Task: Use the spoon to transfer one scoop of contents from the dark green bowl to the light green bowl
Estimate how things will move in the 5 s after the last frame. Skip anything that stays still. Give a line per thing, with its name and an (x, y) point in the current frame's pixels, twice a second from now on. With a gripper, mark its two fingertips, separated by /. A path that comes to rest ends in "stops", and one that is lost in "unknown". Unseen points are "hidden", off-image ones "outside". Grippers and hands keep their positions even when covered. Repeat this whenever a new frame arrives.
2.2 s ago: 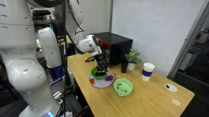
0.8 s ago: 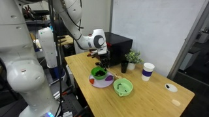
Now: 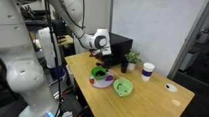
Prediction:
wooden spoon: (110, 71) (114, 73) (119, 77) (125, 81) (132, 86) (138, 88) (144, 87) (146, 82) (144, 80) (141, 77) (140, 74)
scoop of black beans: (98, 64) (102, 66) (106, 70) (111, 74) (116, 78) (122, 81) (126, 81) (128, 80) (126, 80) (125, 80) (124, 80)
gripper: (108, 71)/(109, 70) (112, 73)/(113, 72) (116, 77)/(117, 76) (122, 82)/(123, 81) (128, 86)/(129, 84) (134, 90)/(135, 88) (141, 88)/(142, 87) (144, 83)/(145, 82) (143, 80)/(144, 78) (141, 76)/(141, 75) (138, 77)/(139, 76)

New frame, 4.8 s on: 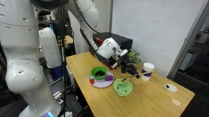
wooden spoon: (140, 75) (140, 74) (140, 72) (139, 71) (138, 71) (137, 70) (136, 67) (136, 64) (136, 62) (135, 61) (133, 60)
scoop of black beans: (124, 80) (125, 81) (125, 81) (125, 82) (124, 84) (124, 85) (123, 86) (123, 86) stops
gripper: (139, 77)/(139, 76) (139, 77)/(139, 76) (138, 74)/(138, 73) (138, 73)/(138, 73) (137, 75)/(137, 74) (136, 74)/(136, 73) (136, 70)/(136, 70) (137, 68)/(137, 68) (136, 66)/(136, 66) (135, 65)/(135, 65) (134, 63)/(134, 63)

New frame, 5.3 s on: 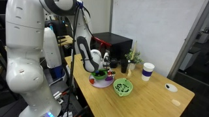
wooden spoon: (132, 59) (132, 59) (131, 59) (131, 60) (133, 62) (131, 65) (129, 69) (125, 64) (117, 61) (102, 58) (96, 53)
gripper: (133, 61)/(133, 62) (132, 60)/(132, 61) (131, 59)/(131, 60) (133, 61)/(133, 62) (133, 65)/(133, 65) (129, 71)/(130, 70) (125, 72)/(127, 71) (123, 67)/(123, 65) (115, 63)/(115, 61) (101, 60)/(101, 59) (96, 55)/(96, 54)

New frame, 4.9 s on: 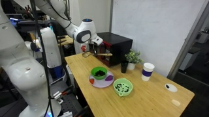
wooden spoon: (97, 55) (93, 51) (88, 48) (83, 47) (81, 46) (81, 49) (81, 52) (82, 53) stops
gripper: (97, 56)/(97, 55) (94, 52)/(93, 51) (89, 50)/(88, 49) (84, 48)/(83, 47) (82, 47)/(81, 46) (82, 50)/(80, 50) (83, 53)/(81, 52) (84, 55)/(82, 54) stops

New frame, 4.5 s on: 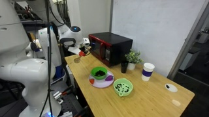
wooden spoon: (83, 54) (82, 55) (81, 55) (80, 57) (80, 60) (80, 63) (81, 65) (81, 67) (81, 69) stops
gripper: (84, 55)/(83, 55) (84, 55)/(83, 55) (84, 56)/(82, 55) (81, 59)/(80, 58) (81, 62)/(79, 61) (81, 64)/(79, 64) (82, 67)/(80, 67) (83, 67)/(81, 67) (85, 67)/(80, 67) (89, 63)/(81, 63) (95, 59)/(87, 60)

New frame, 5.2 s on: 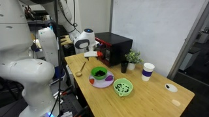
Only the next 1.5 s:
gripper: (97, 59)/(89, 60) (103, 60)/(94, 61) (102, 52)/(93, 54) (103, 57)/(94, 57)

